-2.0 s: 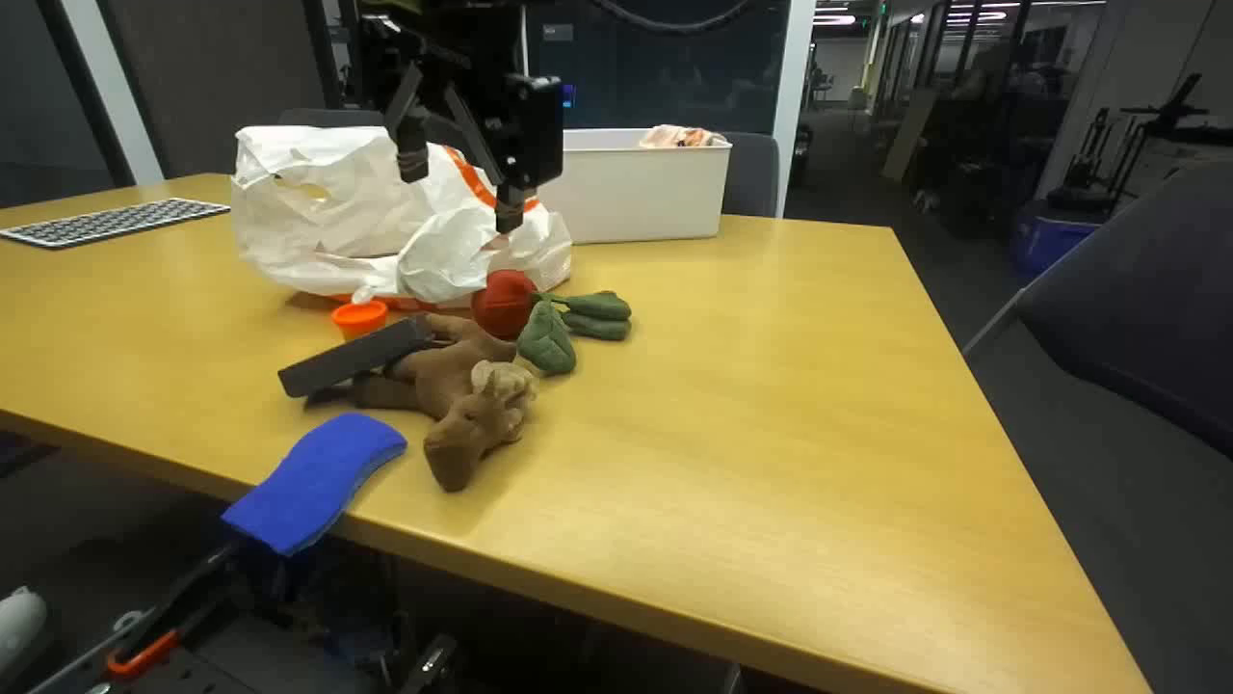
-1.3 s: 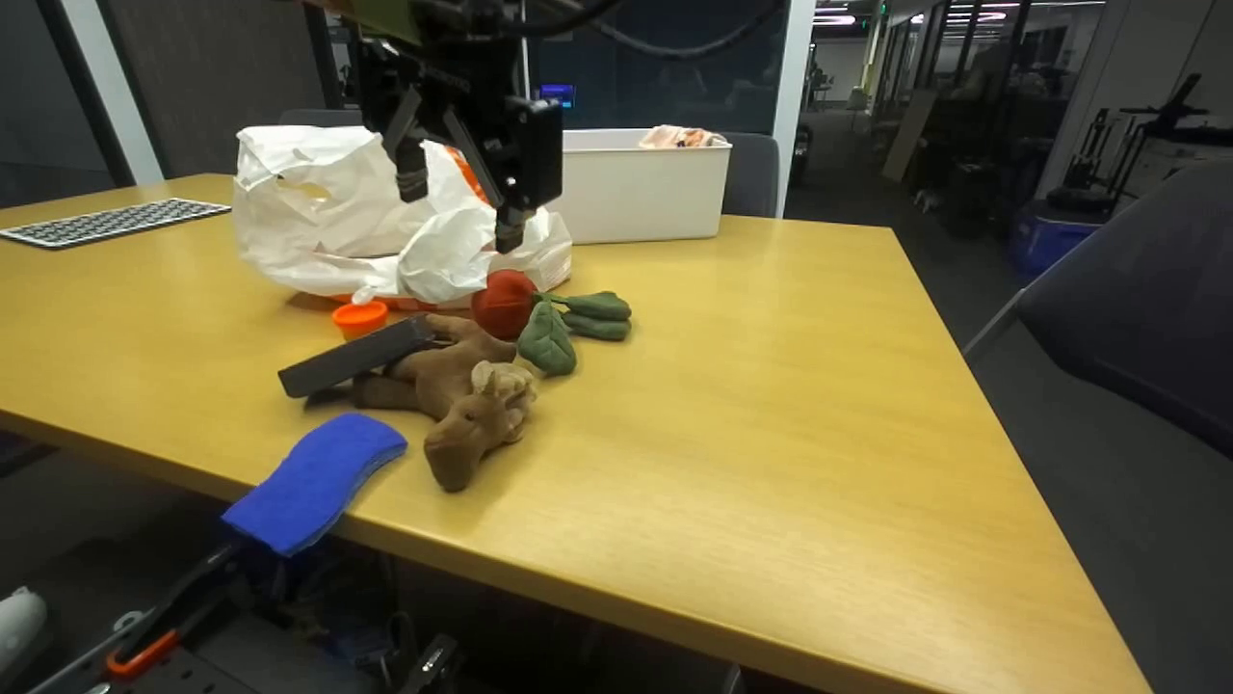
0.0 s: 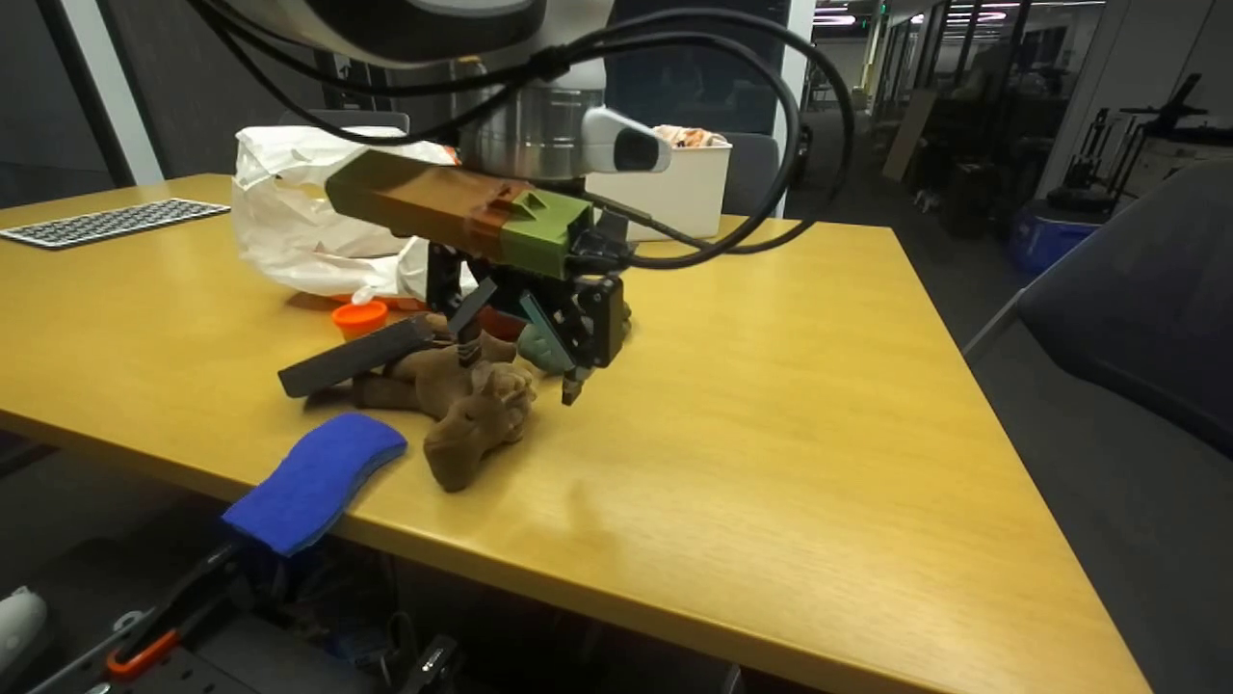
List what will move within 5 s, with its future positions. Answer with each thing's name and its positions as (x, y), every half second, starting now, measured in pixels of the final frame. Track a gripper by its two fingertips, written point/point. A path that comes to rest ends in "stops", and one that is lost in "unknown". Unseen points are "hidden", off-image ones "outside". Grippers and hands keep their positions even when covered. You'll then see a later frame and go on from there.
brown plush moose: (451, 391) (453, 396) (483, 393) (552, 353) (561, 213) (433, 55) (334, 101) (305, 171) (320, 201) (334, 185) (342, 195)
dark gray block eraser: (356, 357) (357, 357) (380, 359) (432, 364) (461, 379) stops
gripper: (569, 400)/(474, 367) (548, 440)/(464, 407) (517, 437)/(488, 424) (600, 354)/(590, 352) (609, 157)/(599, 159) outside (318, 29)/(308, 29) (330, 143)/(320, 143) (343, 186)/(335, 188) (353, 141)/(346, 144) (361, 152)/(355, 155)

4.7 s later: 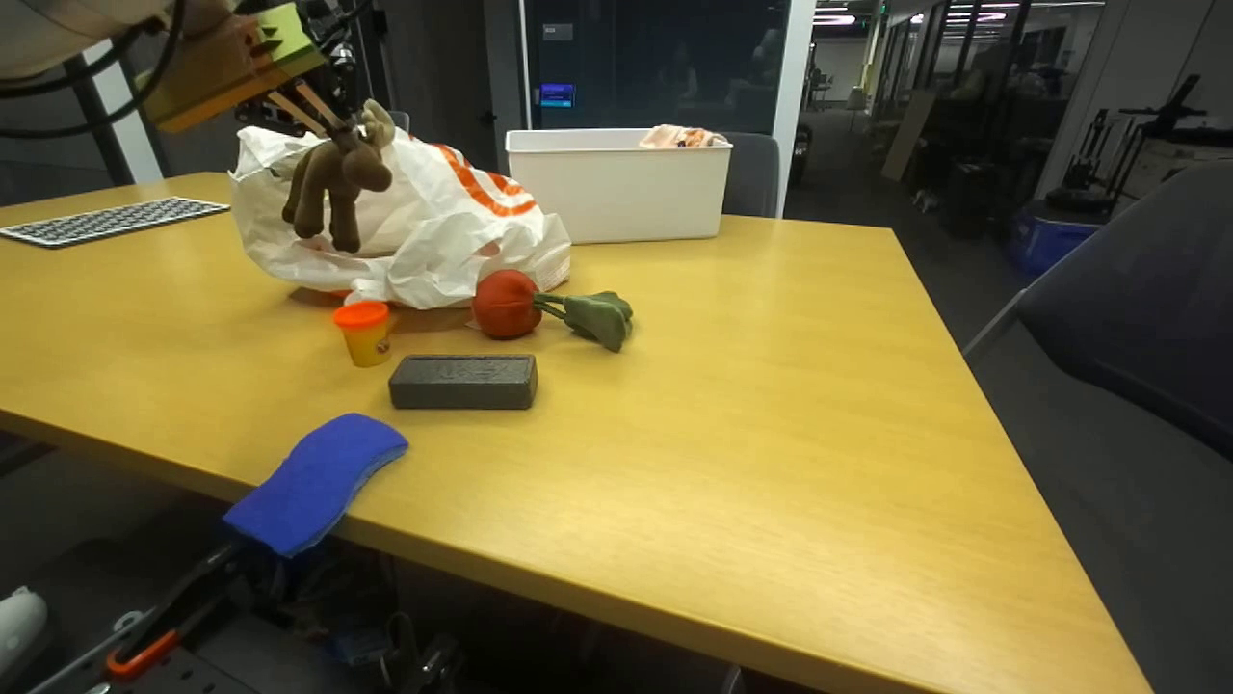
brown plush moose: (341, 177) (343, 210) (347, 232) (351, 244) (356, 255) (363, 258) stops
gripper: (356, 142)/(350, 145) (361, 171)/(355, 175) (374, 214)/(360, 221) (405, 218)/(363, 238) (440, 235)/(371, 248) (422, 245)/(349, 233) (405, 243)/(318, 224) (368, 245)/(276, 220) (401, 277)/(313, 255) (384, 283)/(299, 263) (299, 311)/(220, 301)

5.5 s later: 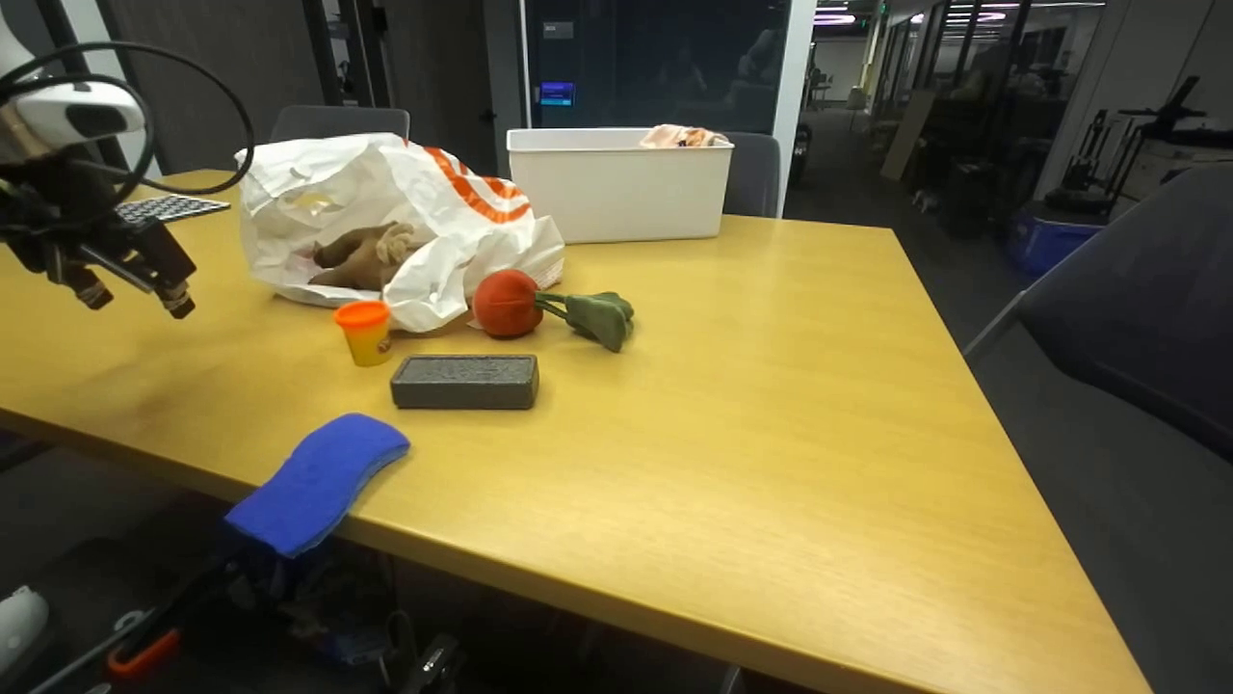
yellow tub with orange lid: (364, 334) (364, 334) (364, 334) (364, 334) (364, 334) (362, 328) (351, 301) (339, 273) (297, 216) (301, 180) (348, 190)
gripper: (181, 311)/(104, 303) (199, 318)/(124, 309) (228, 303)/(156, 296) (317, 242)/(260, 237) (366, 277)/(318, 270) (380, 319)/(333, 311) (400, 337)/(367, 328) (383, 300)/(358, 295) (302, 195)/(271, 196) (326, 172)/(297, 175) (383, 183)/(356, 187)

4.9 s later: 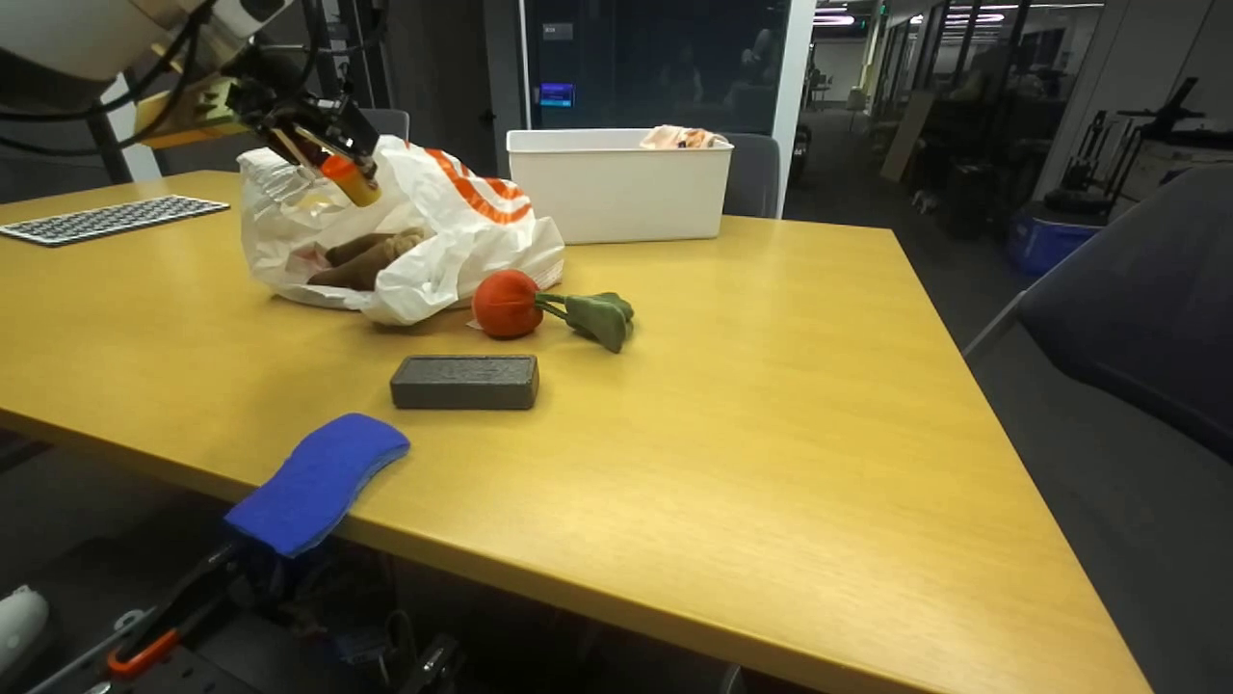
yellow tub with orange lid: (351, 179) (341, 220) (331, 260) stops
red plush radish with green leaves: (543, 310) (543, 310) (543, 310) (543, 310) (543, 310) (543, 310) (543, 310) (545, 310) (556, 315) (569, 311) (563, 275)
gripper: (374, 176)/(347, 180) (392, 188)/(350, 193) (397, 188)/(349, 191) (401, 238)/(368, 225) (418, 227)/(394, 209) (429, 234)/(406, 216) (497, 265)/(474, 242) (513, 292)/(493, 265) (542, 317)/(525, 290) (541, 316)/(534, 305) (565, 268)/(561, 264)

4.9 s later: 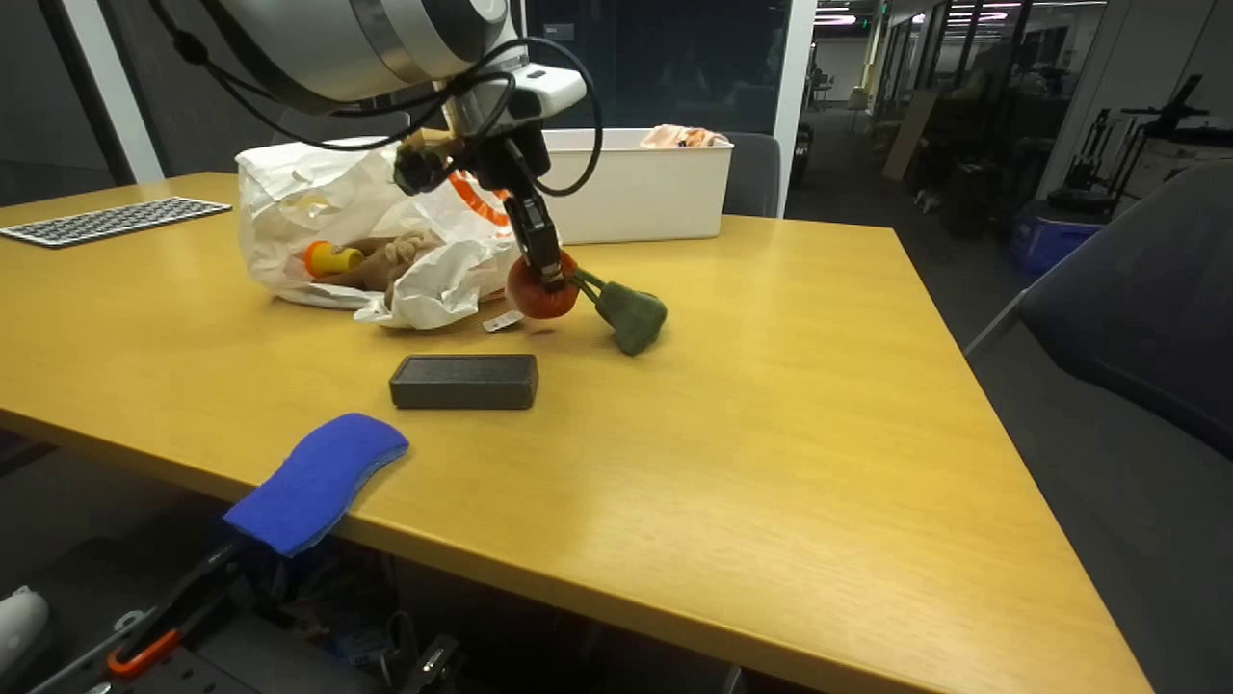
red plush radish with green leaves: (580, 299) (517, 209) (411, 181) (371, 188) (360, 202) (364, 216) (388, 221) (410, 220) stops
gripper: (555, 291)/(552, 286) (517, 193)/(512, 189) (377, 159)/(368, 157) (338, 194)/(326, 193) (325, 210)/(313, 211) (342, 223)/(331, 224) (358, 203)/(347, 205) (415, 223)/(396, 227) (455, 203)/(403, 213) (420, 203)/(359, 214) (423, 233)/(361, 242)

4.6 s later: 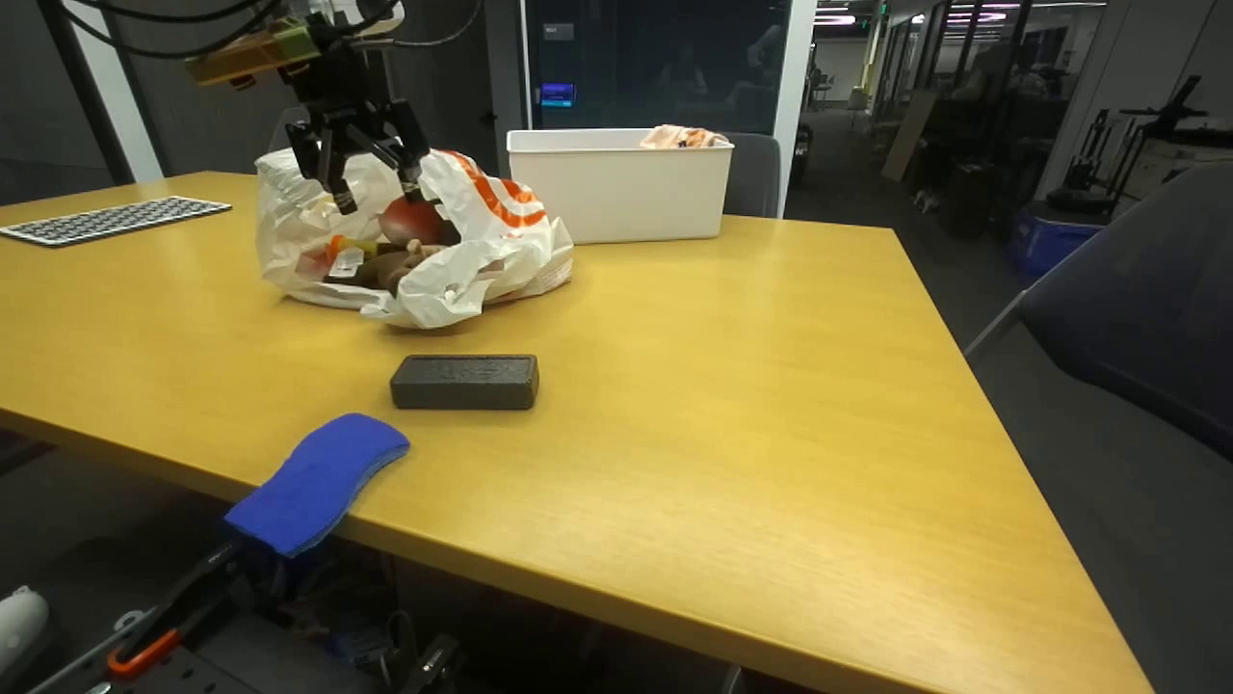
brown plush moose: (387, 268) (387, 268) (387, 268) (387, 268) (387, 268) (387, 268) (387, 267) (386, 257) hidden hidden (417, 260)
white and orange plastic bag: (410, 235) (410, 236) (410, 237) (410, 237) (410, 237) (410, 237) (410, 233) (417, 225) (414, 200) (427, 197) (449, 211)
gripper: (416, 202)/(354, 213) (428, 244)/(367, 252) (479, 256)/(425, 262) (492, 270)/(441, 272) (475, 285)/(432, 279) (460, 291)/(443, 287) (454, 287)/(451, 286) (488, 207)/(485, 206) (496, 94)/(493, 94) (509, 45)/(507, 45) (516, 121)/(512, 121)

